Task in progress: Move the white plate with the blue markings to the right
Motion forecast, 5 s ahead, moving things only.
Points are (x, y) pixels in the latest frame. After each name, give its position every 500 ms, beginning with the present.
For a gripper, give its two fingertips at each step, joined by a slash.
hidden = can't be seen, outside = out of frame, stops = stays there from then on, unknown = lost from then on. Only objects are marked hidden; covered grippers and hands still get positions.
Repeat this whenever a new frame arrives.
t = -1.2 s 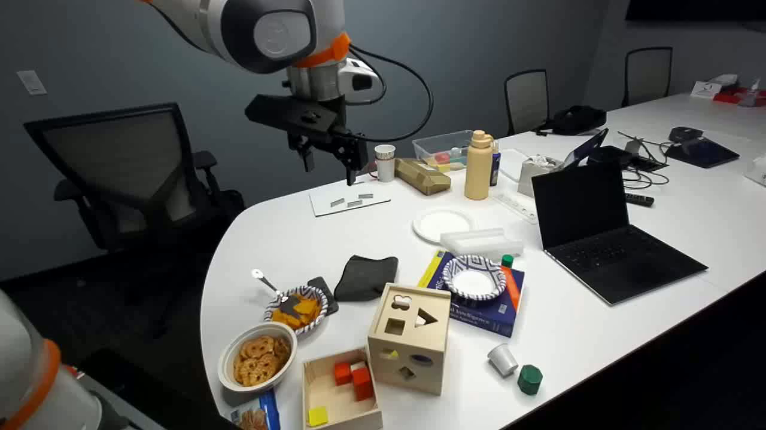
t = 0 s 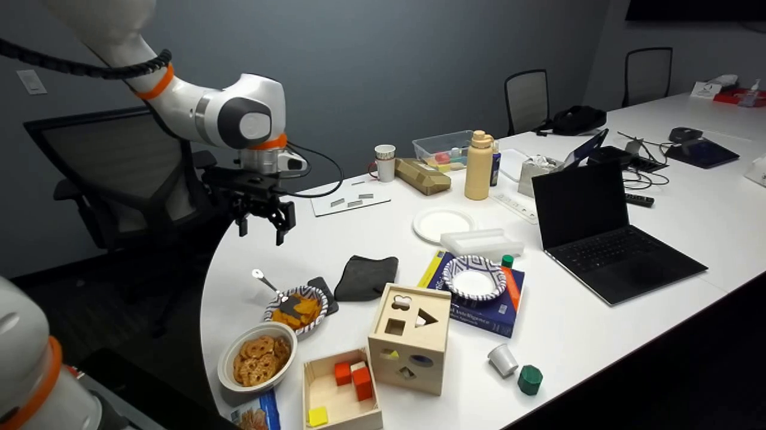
white plate with blue markings holding chips: (296, 311) (296, 311) (296, 311) (296, 311) (296, 311) (295, 310) (294, 309) (298, 312) (305, 317) (309, 324) (314, 328)
metal fork: (279, 295) (279, 295) (279, 295) (279, 295) (279, 295) (279, 295) (280, 295) (285, 297) (292, 300) (304, 302) (316, 304)
gripper: (280, 244)/(246, 236) (265, 272)/(242, 261) (252, 296)/(243, 282) (255, 309)/(248, 296) (270, 305)/(260, 295) (274, 310)/(264, 301) (279, 314)/(269, 305) (284, 315)/(276, 305) (293, 316)/(285, 306) (305, 317)/(298, 306) (319, 318)/(311, 306)

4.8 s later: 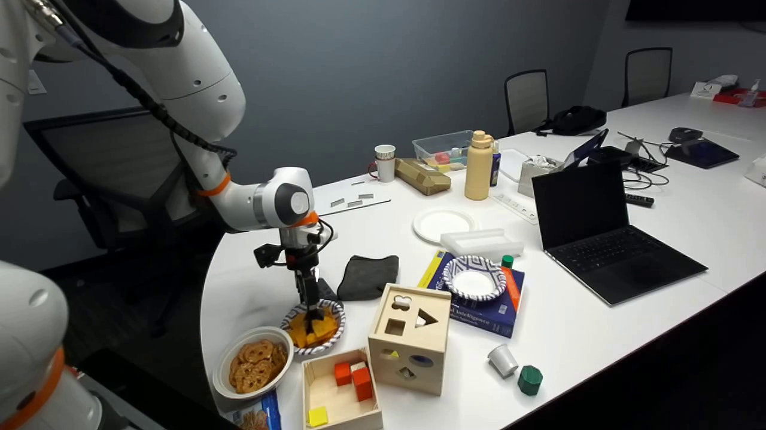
white plate with blue markings holding chips: (312, 327) (316, 330) (318, 331) (318, 331) (318, 331) (318, 331) (318, 331) (321, 331) (325, 332) (329, 333) (333, 333)
metal fork: (312, 303) (321, 305) (326, 306) (326, 306) (326, 306) (326, 306) (326, 306) (331, 306) (336, 307) (341, 308) (347, 309)
gripper: (314, 318)/(306, 306) (324, 318)/(316, 306) (330, 316)/(320, 304) (327, 307)/(310, 298) (315, 315)/(294, 307) (308, 324)/(287, 316) (309, 326)/(287, 319) (316, 324)/(296, 317) (321, 325)/(301, 318) (328, 324)/(309, 317) (334, 321)/(316, 313)

